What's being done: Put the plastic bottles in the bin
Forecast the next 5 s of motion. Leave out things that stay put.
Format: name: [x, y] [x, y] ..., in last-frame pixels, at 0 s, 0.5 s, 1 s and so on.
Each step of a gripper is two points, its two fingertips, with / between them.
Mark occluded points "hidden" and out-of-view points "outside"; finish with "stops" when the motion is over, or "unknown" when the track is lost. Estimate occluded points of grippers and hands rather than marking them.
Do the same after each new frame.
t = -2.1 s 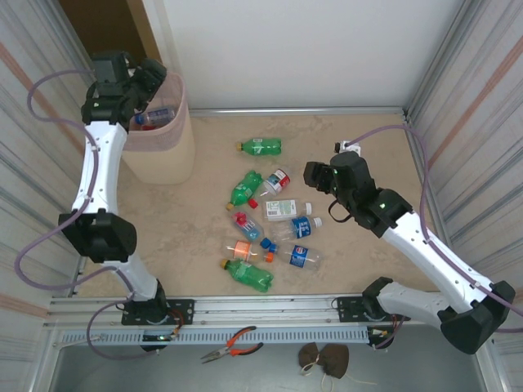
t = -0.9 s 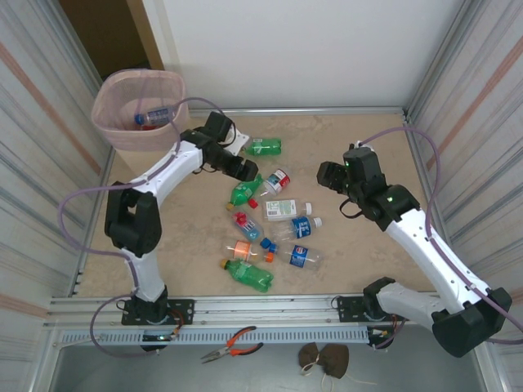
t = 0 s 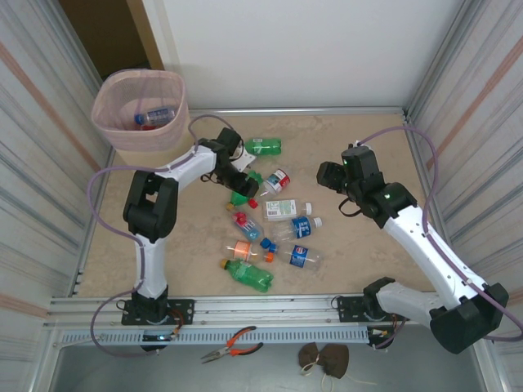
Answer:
green bottle with yellow cap: [244, 189] [244, 189] [244, 189] [241, 185] [232, 150] [201, 112] [155, 91] [144, 101] [146, 118] [145, 123] hidden
robot's left gripper: [238, 186]/[254, 194] [237, 190]/[250, 197] [238, 191]/[249, 196] [236, 186]/[247, 192] [235, 153]/[247, 160] [197, 112]/[212, 119] [138, 84]/[155, 87] [140, 112]/[154, 112] [140, 130]/[158, 129] [138, 124]/[157, 122] [133, 107]/[154, 107]
robot's right gripper: [325, 170]/[348, 176] [325, 170]/[348, 176] [325, 170]/[348, 177] [325, 170]/[348, 177] [326, 170]/[348, 176] [323, 169]/[346, 176] [320, 167]/[342, 174] [319, 167]/[341, 174] [318, 168]/[340, 174] [317, 168]/[339, 175] [311, 161]/[334, 164]

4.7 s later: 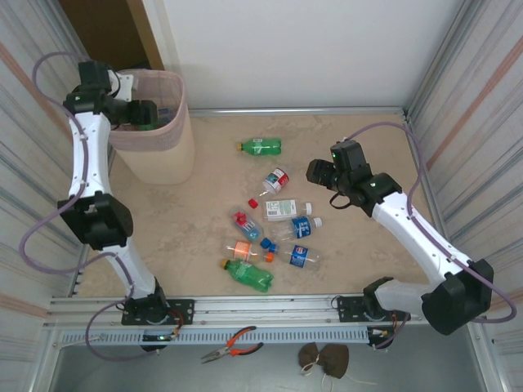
green bottle with yellow cap: [260, 147] [260, 147] [260, 147] [260, 147] [260, 147] [259, 147] [260, 132] [257, 119] [257, 122] [241, 126] [235, 127]
robot's left gripper: [133, 115]/[154, 114] [147, 111]/[168, 111] [174, 130]/[193, 132] [178, 145]/[196, 145] [179, 149]/[197, 148] [179, 152]/[197, 152] [185, 149]/[201, 149] [215, 139]/[229, 141] [224, 130]/[239, 128] [232, 129]/[242, 122] [233, 127]/[240, 120]
robot's right gripper: [314, 169]/[337, 176] [301, 151]/[323, 151] [281, 138]/[294, 126] [273, 142]/[279, 123] [270, 154]/[272, 134] [270, 157]/[272, 144] [269, 143]/[273, 131] [265, 136]/[274, 123] [260, 142]/[274, 130] [243, 148]/[257, 133] [240, 149]/[254, 134]

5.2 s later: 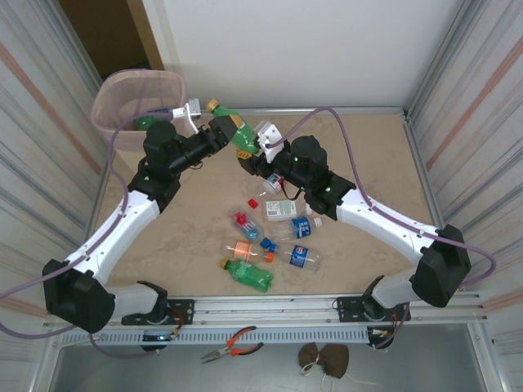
green bottle with yellow cap: [235, 127] [218, 118] [165, 86] [149, 100] [151, 112] [154, 121] [152, 123] [152, 123] [152, 123] hidden hidden
robot's left gripper: [233, 127]/[240, 121] [212, 115]/[224, 112] [151, 76]/[169, 75] [139, 89]/[157, 89] [148, 124]/[165, 123] [150, 132]/[170, 131] [146, 113]/[167, 113] [145, 101]/[167, 102] [151, 106]/[172, 107] [159, 115]/[177, 114] [172, 116]/[186, 118]
robot's right gripper: [240, 149]/[255, 134] [241, 157]/[262, 134] [256, 156]/[278, 134] [259, 167]/[281, 144] [265, 175]/[286, 153] [274, 175]/[299, 157] [284, 168]/[312, 164] [287, 163]/[310, 173] [277, 167]/[296, 182] [275, 168]/[287, 182] [278, 167]/[287, 179]

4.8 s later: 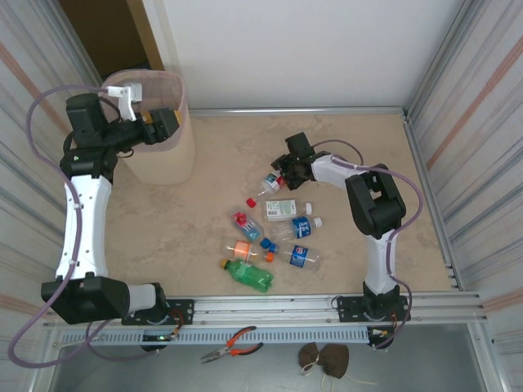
clear bottle with red cap and red-white label: [268, 187] [272, 171] [274, 163] [275, 158] [275, 154] [275, 152] [271, 146] [267, 140] [201, 87] [138, 78] [122, 92]
robot's left gripper: [165, 116]/[181, 116] [188, 117]/[201, 122] [228, 124]/[239, 134] [268, 138]/[279, 153] [277, 144]/[288, 160] [279, 146]/[289, 161] [282, 147]/[289, 159] [266, 139]/[275, 151] [196, 85]/[210, 96] [124, 73]/[143, 78] [111, 93]/[129, 96]
robot's right gripper: [276, 168]/[285, 181] [280, 152]/[289, 164] [277, 130]/[289, 137] [279, 128]/[293, 134] [281, 126]/[295, 132] [282, 124]/[296, 131] [282, 124]/[297, 131] [294, 114]/[315, 124] [304, 113]/[324, 123] [303, 116]/[324, 127] [302, 121]/[323, 131]

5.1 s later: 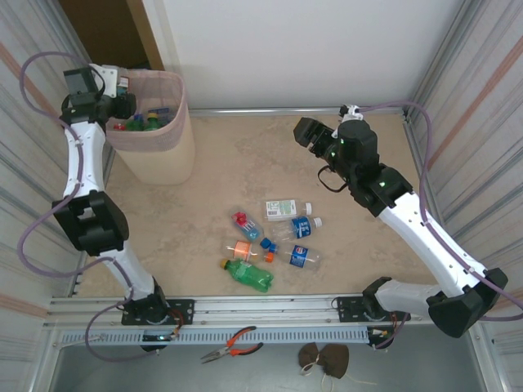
green bottle with yellow cap: [152, 123] [150, 125] [147, 126] [143, 125] hidden hidden hidden [141, 125] stops
clear bottle with red cap and red-white label: [122, 96] [129, 112] [132, 116] [128, 117] hidden hidden hidden [124, 116] stops
clear bottle with white cap and blue label: [295, 229] [295, 229] [295, 229] [295, 229] [295, 229] [295, 229] [295, 229] [295, 229] [299, 227] [309, 210] [301, 193]
robot's left gripper: [112, 98]/[130, 100] [121, 119]/[139, 120] [121, 116]/[143, 116] [120, 97]/[143, 98] [152, 101]/[173, 106] [201, 140]/[219, 150] [216, 156]/[233, 166] [219, 158]/[236, 168] [222, 158]/[238, 168] [233, 150]/[246, 162] [263, 164]/[268, 182]
robot's right gripper: [302, 123]/[322, 133] [300, 125]/[320, 134] [300, 125]/[320, 134] [301, 132]/[322, 142] [306, 165]/[326, 176] [316, 201]/[330, 219] [314, 211]/[323, 227] [311, 221]/[317, 233] [317, 221]/[320, 229] [329, 189]/[335, 196] [308, 165]/[316, 165]

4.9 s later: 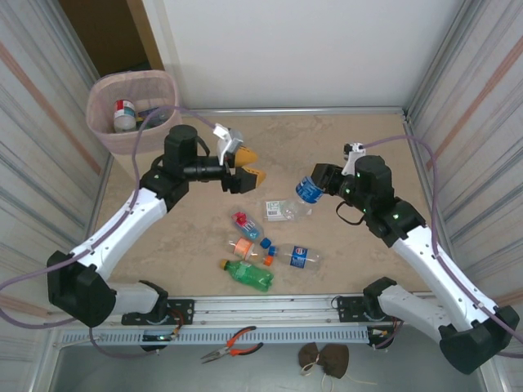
clear bottle with white cap and blue label: [304, 195] [290, 184] [283, 178] [280, 173] [245, 140] [188, 101] [153, 95] [155, 113] [160, 123] hidden hidden
robot's left gripper: [258, 159]/[264, 177] [279, 172]/[280, 194] [284, 180]/[284, 200] [283, 181]/[283, 197] [248, 149]/[255, 163] [173, 104]/[188, 111] [137, 106]/[153, 105] [145, 122]/[162, 120] [142, 117]/[160, 115] [151, 102]/[169, 103] [186, 117]/[202, 122]
robot's right gripper: [314, 167]/[322, 168] [294, 155]/[301, 150] [288, 148]/[295, 143] [285, 149]/[299, 140] [301, 144]/[320, 134] [297, 146]/[316, 136] [295, 146]/[315, 137] [295, 147]/[315, 138] [295, 147]/[315, 138] [296, 157]/[316, 153] [322, 184]/[333, 197]

